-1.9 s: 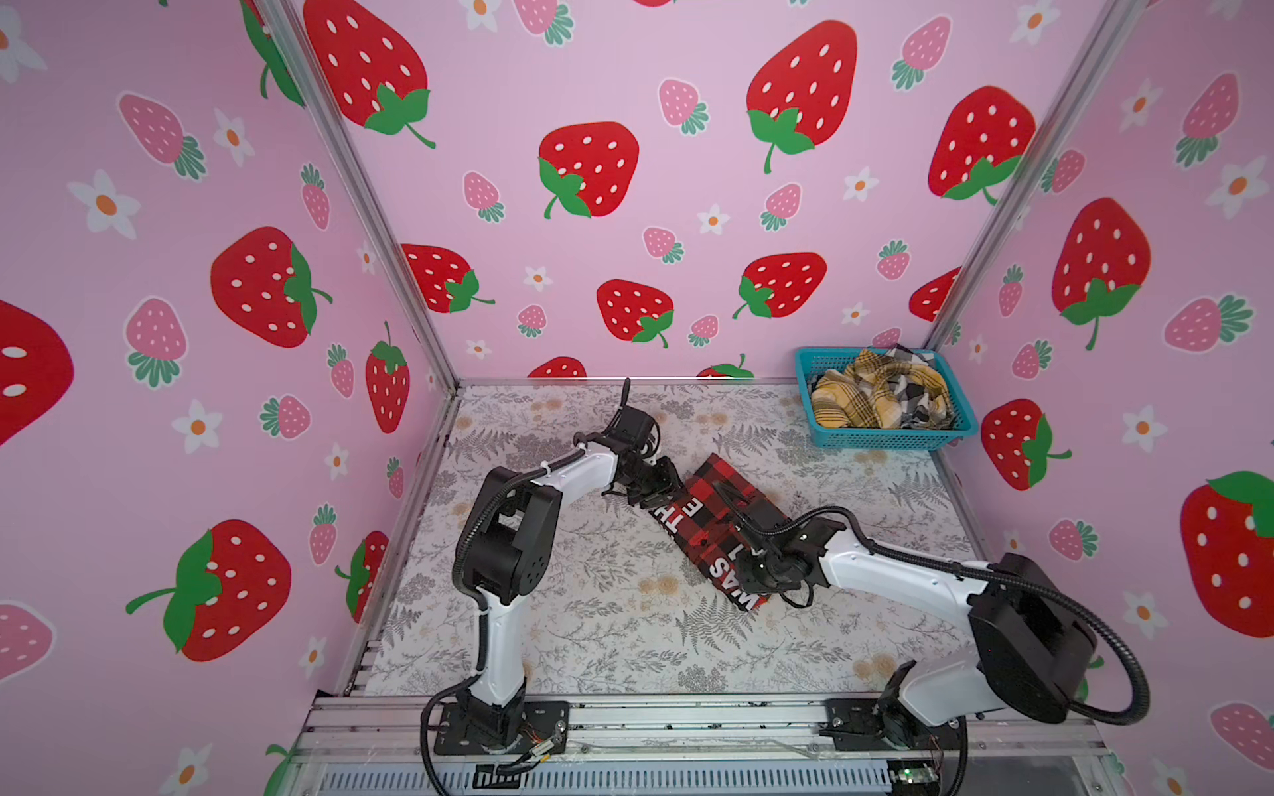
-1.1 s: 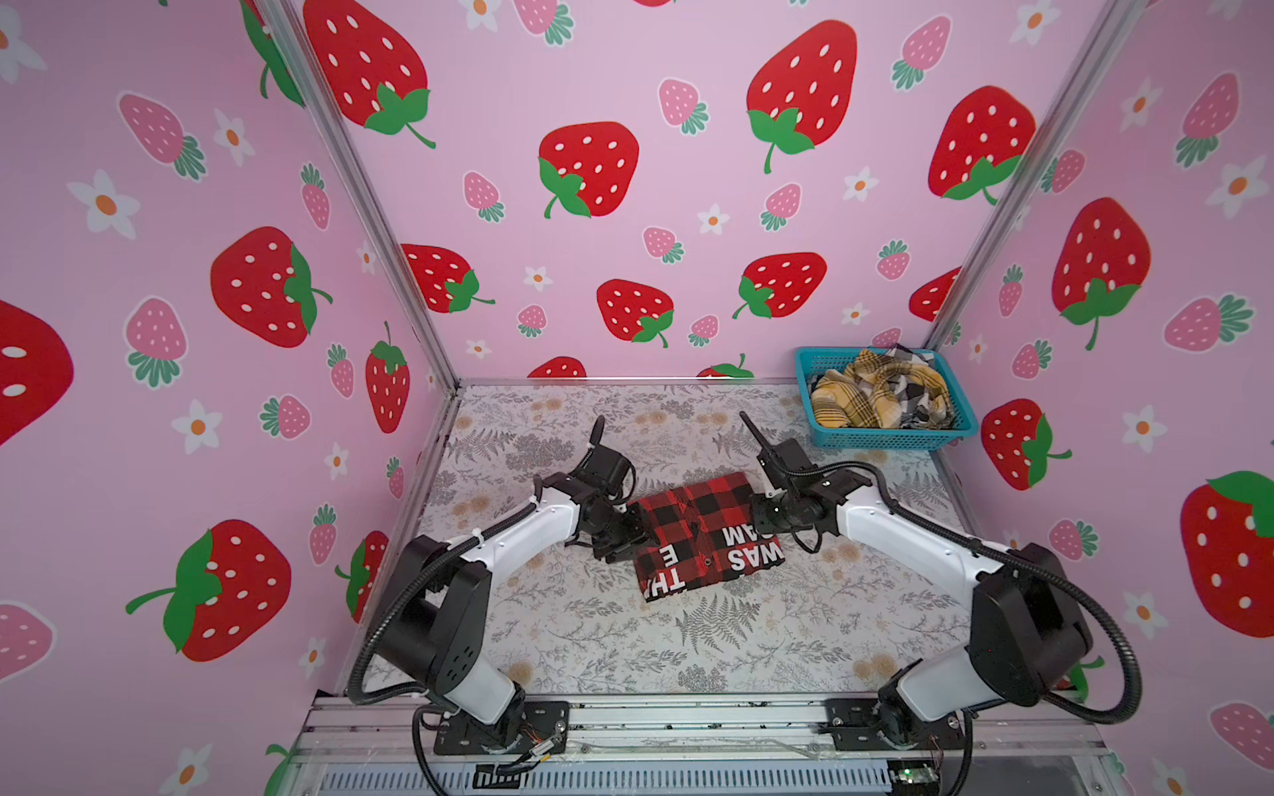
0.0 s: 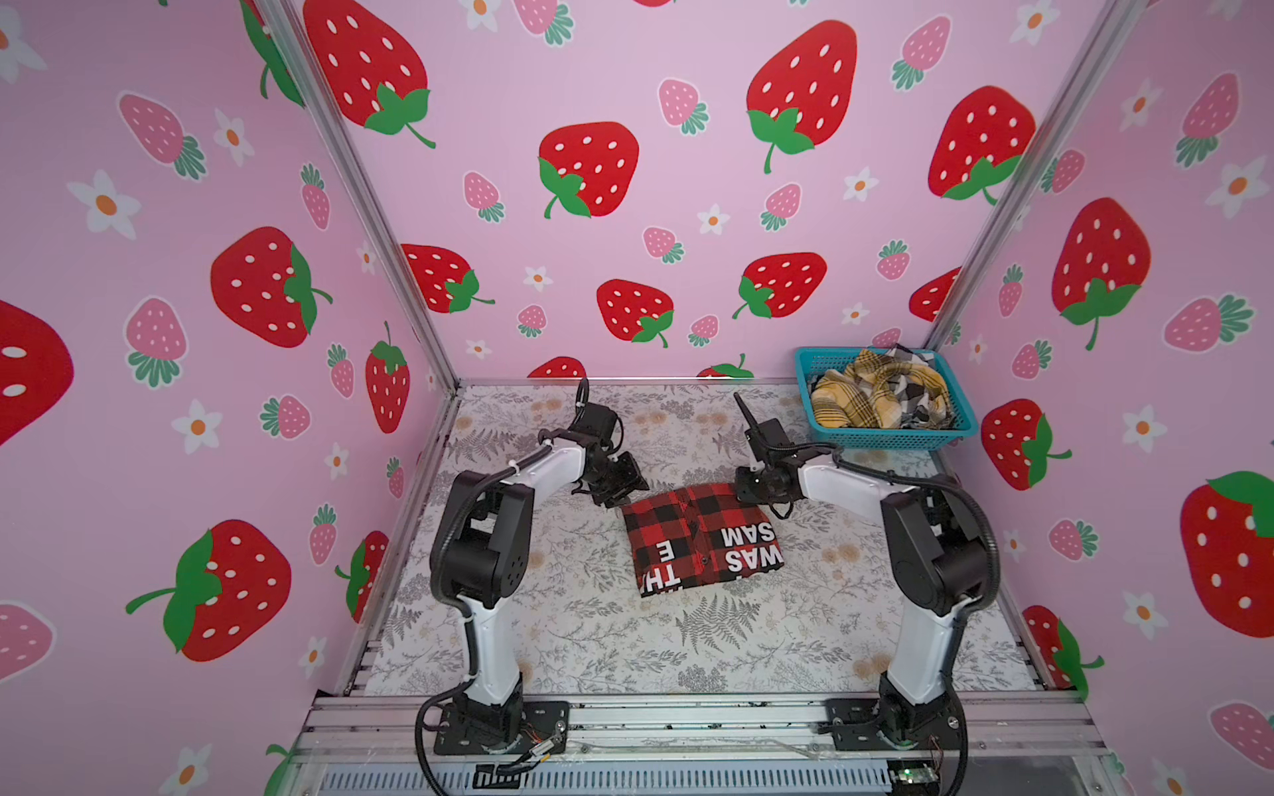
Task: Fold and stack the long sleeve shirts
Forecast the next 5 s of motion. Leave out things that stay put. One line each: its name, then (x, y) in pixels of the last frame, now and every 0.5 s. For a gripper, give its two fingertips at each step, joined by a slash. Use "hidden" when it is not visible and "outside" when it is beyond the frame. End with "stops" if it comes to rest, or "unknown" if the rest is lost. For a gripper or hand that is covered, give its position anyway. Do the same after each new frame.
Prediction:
robot's left gripper: (632, 498)/(649, 487) (648, 526)/(659, 519) (642, 547)/(648, 544) (641, 537)/(646, 534) (647, 526)/(650, 524) (665, 568)/(667, 566) (653, 546)/(663, 540) (590, 544)/(600, 532) (599, 555)/(612, 535) (638, 527)/(653, 514) (654, 513)/(667, 501)
robot's right gripper: (740, 492)/(746, 492) (748, 517)/(759, 517) (759, 559)/(765, 559) (756, 543)/(769, 544) (758, 557)/(766, 557) (758, 565)/(764, 565) (743, 506)/(752, 506) (741, 513)/(748, 513) (742, 524)/(750, 524) (741, 536)/(749, 536) (702, 498)/(711, 498)

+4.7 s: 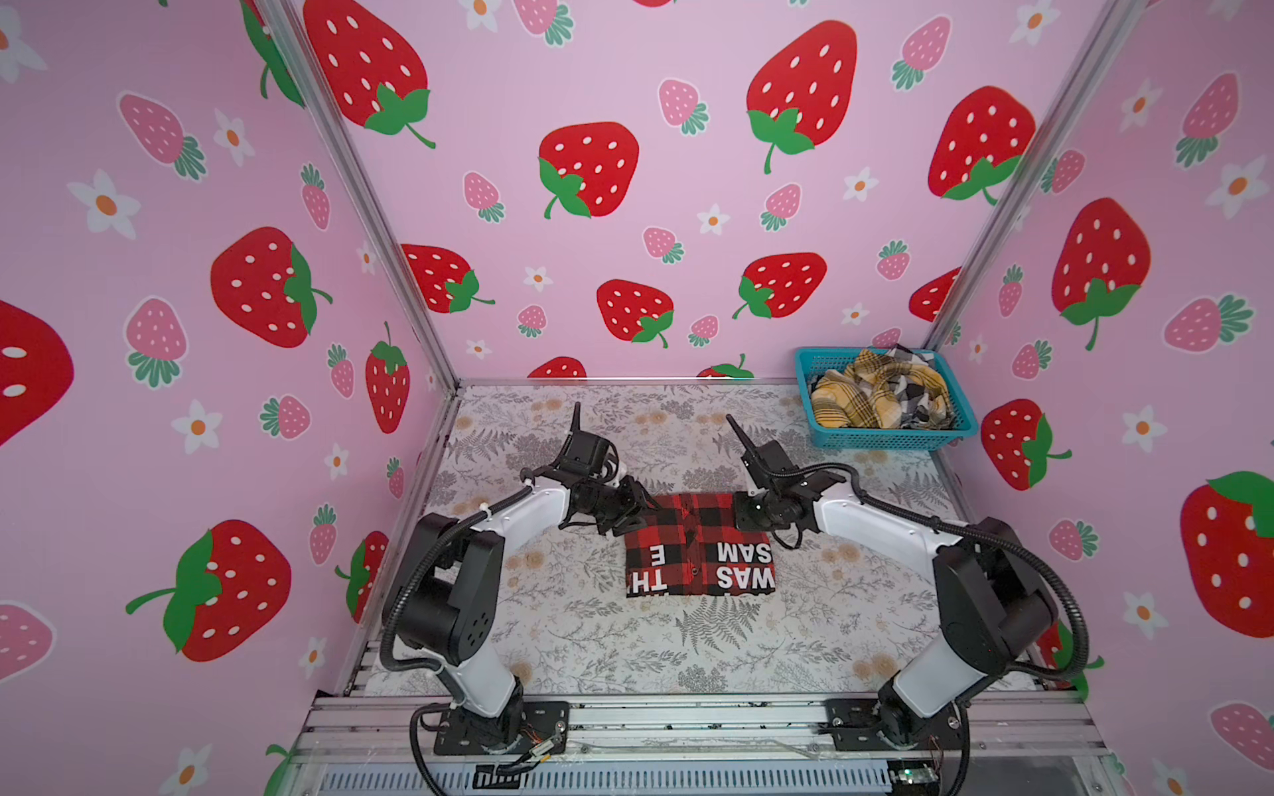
red and black plaid shirt: (699, 543) (699, 543) (699, 543) (699, 543) (699, 543) (699, 543) (689, 556) (679, 569) (679, 569) (679, 569) (683, 559)
robot's left gripper: (648, 523)/(662, 510) (654, 516)/(666, 506) (653, 513)/(665, 503) (666, 534)/(681, 526) (663, 556)/(676, 548) (658, 519)/(672, 510) (647, 540)/(660, 532) (610, 510)/(631, 500) (557, 583)/(582, 555) (575, 603)/(597, 568) (606, 577)/(626, 543)
robot's right gripper: (732, 518)/(741, 518) (697, 507)/(704, 507) (704, 507)/(711, 507) (731, 532)/(740, 532) (735, 550)/(744, 550) (741, 525)/(755, 525) (731, 547)/(742, 547) (729, 542)/(741, 542) (728, 542)/(740, 542) (725, 555)/(735, 555) (725, 532)/(734, 532)

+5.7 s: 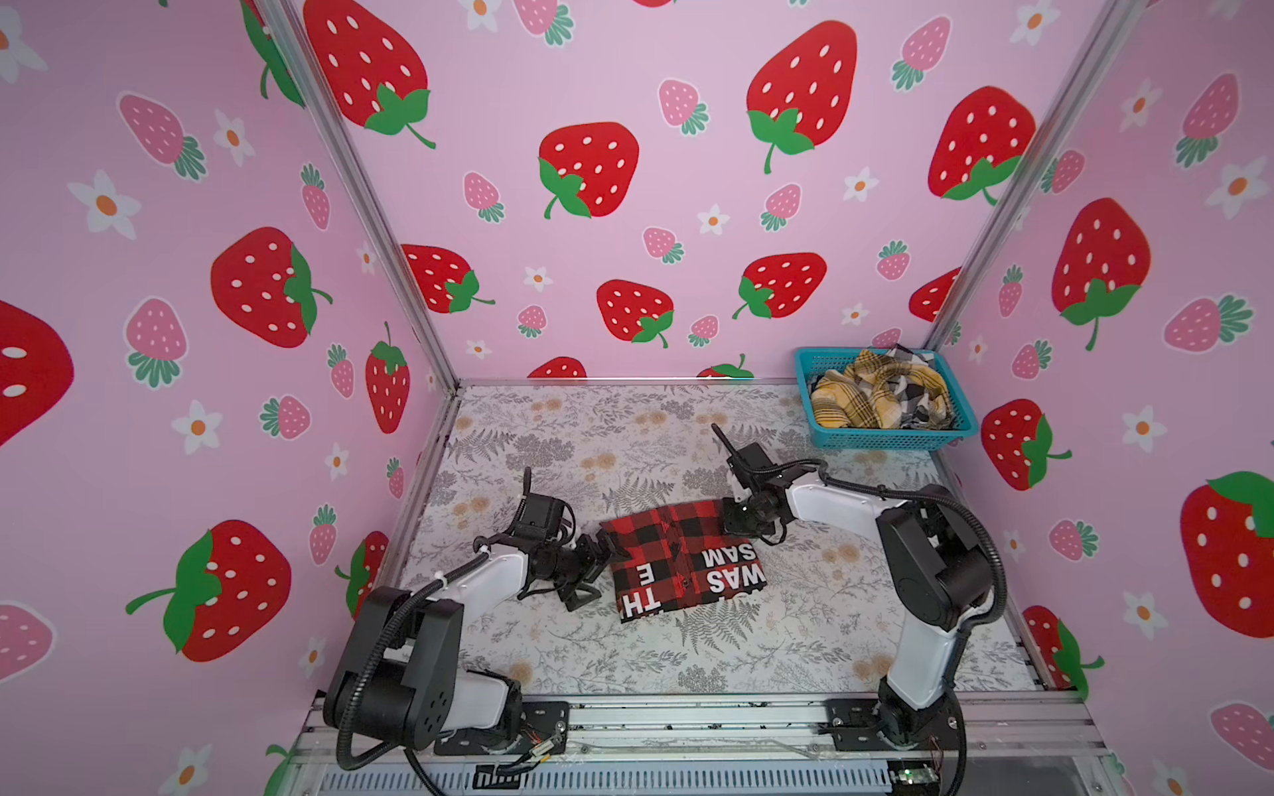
red and black plaid shirt: (683, 559) (683, 555) (683, 548) (683, 544) (673, 532) (636, 513) (538, 498) (598, 534) (639, 553) stops
robot's left gripper: (601, 593)/(630, 559) (631, 592)/(655, 556) (651, 570)/(669, 545) (649, 560)/(657, 551) (646, 536)/(649, 533) (621, 523)/(624, 521) (536, 463)/(541, 464) (676, 553)/(713, 583) (575, 518)/(619, 509) (565, 540)/(590, 520) (587, 527)/(599, 515)
robot's right gripper: (723, 530)/(732, 530) (719, 527)/(727, 528) (715, 523)/(724, 524) (715, 523)/(723, 523) (728, 500)/(737, 501) (761, 513)/(770, 514) (772, 503)/(781, 505) (824, 524)/(838, 530) (730, 546)/(756, 544) (672, 521)/(699, 518) (662, 515)/(679, 513)

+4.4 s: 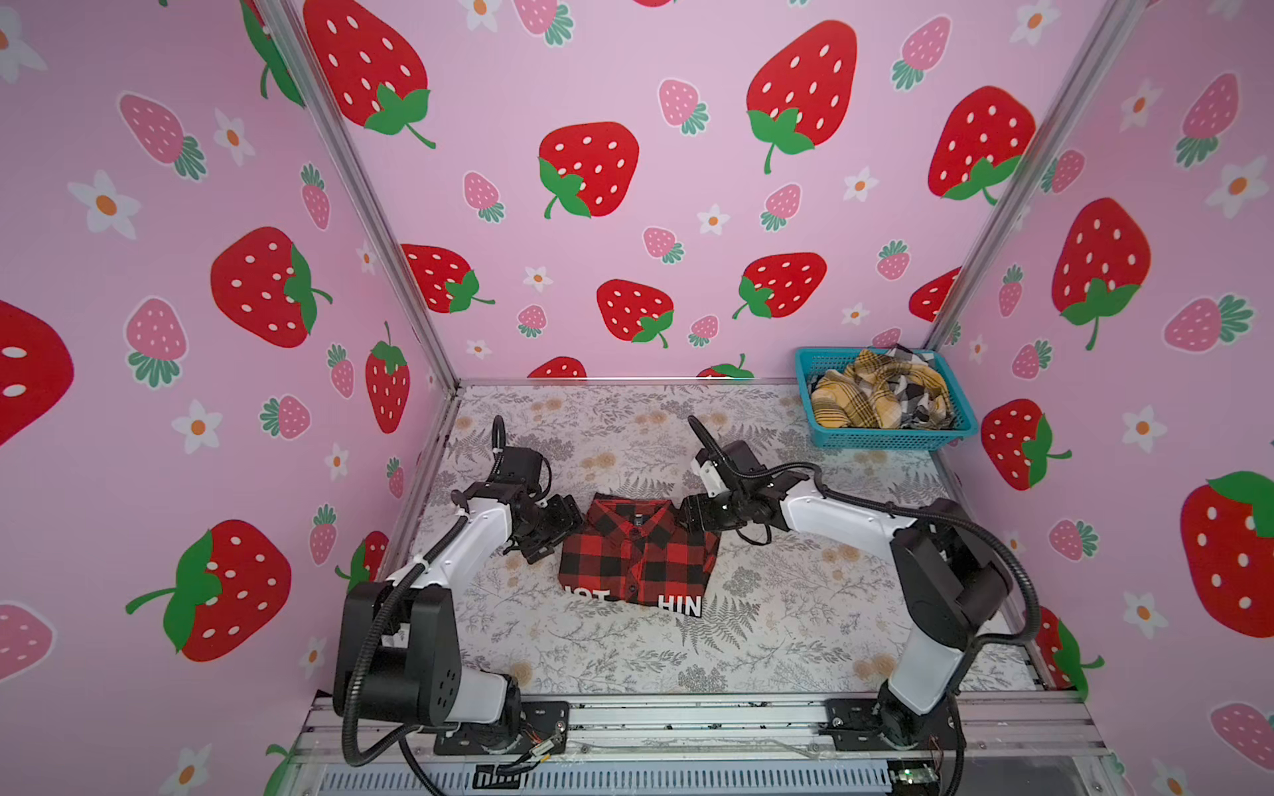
robot's left gripper: (556, 547)/(587, 525) (584, 526)/(599, 513) (592, 522)/(601, 514) (597, 531)/(621, 517) (590, 511)/(608, 500) (622, 530)/(628, 527) (625, 530)/(629, 528) (626, 531)/(630, 528) (626, 530)/(630, 528) (627, 531)/(630, 529) (618, 519)/(637, 507)
robot's right gripper: (677, 521)/(703, 518) (662, 515)/(684, 512) (674, 507)/(675, 507) (700, 522)/(714, 522) (713, 527)/(731, 528) (707, 550)/(717, 552) (703, 564)/(716, 567) (702, 570)/(711, 572) (702, 574)/(708, 576) (718, 583)/(718, 583) (719, 574)/(740, 577)

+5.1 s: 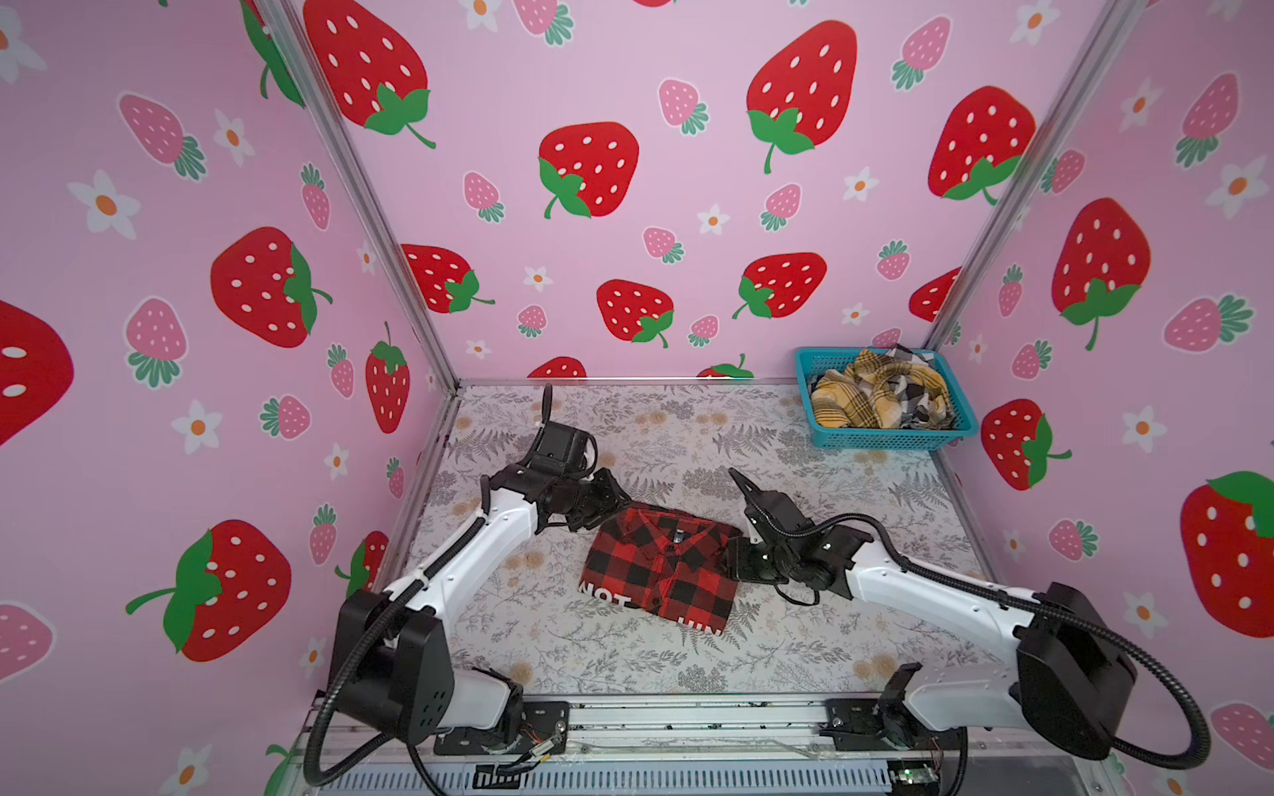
robot's left gripper: (619, 512)/(632, 503) (616, 550)/(620, 546) (617, 552)/(622, 548) (615, 542)/(622, 537) (607, 572)/(608, 571) (603, 520)/(606, 517) (596, 533)/(596, 533) (581, 534)/(592, 523) (596, 532)/(601, 528) (593, 521)/(594, 520) (587, 540)/(602, 526)
robot's right gripper: (717, 563)/(738, 566) (709, 532)/(727, 532) (708, 507)/(711, 507) (704, 530)/(716, 528) (679, 578)/(688, 576) (689, 532)/(703, 529) (725, 529)/(747, 530) (716, 522)/(724, 523) stops

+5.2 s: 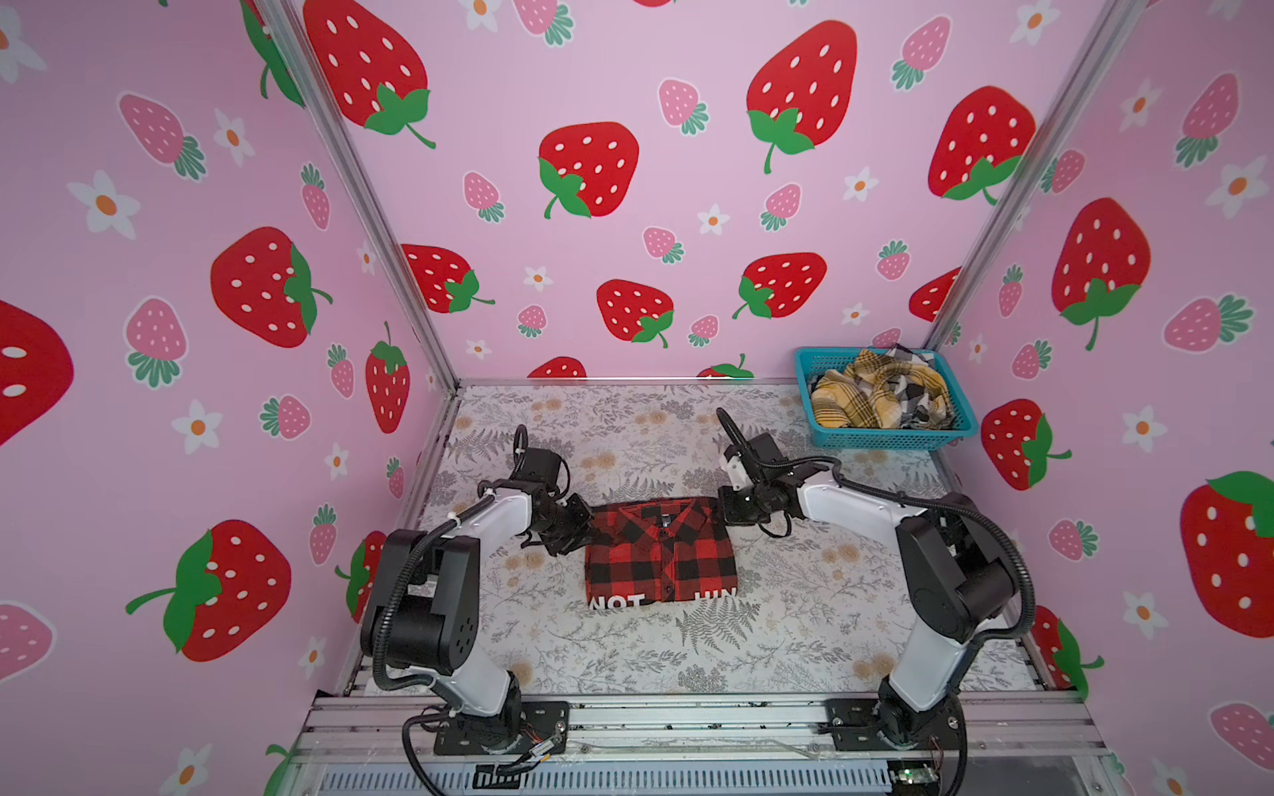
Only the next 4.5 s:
red and black plaid shirt: (661, 551) (661, 551) (643, 547) (638, 547) (634, 547) (631, 547) (631, 547) (641, 549) (683, 559) (683, 559)
robot's left gripper: (594, 539)/(599, 534) (597, 532)/(597, 532) (578, 537)/(578, 537) (569, 539)/(569, 539) (564, 527)/(574, 517) (578, 547)/(580, 545) (552, 530)/(577, 506) (581, 535)/(598, 518) (615, 536)/(635, 521) (653, 514)/(667, 505)
robot's right gripper: (711, 517)/(717, 517) (712, 517)/(717, 517) (704, 520)/(710, 520) (686, 500)/(709, 500) (649, 505)/(663, 502) (646, 508)/(660, 506) (658, 491)/(680, 489) (670, 505)/(690, 503) (714, 514)/(732, 514) (722, 509)/(737, 508)

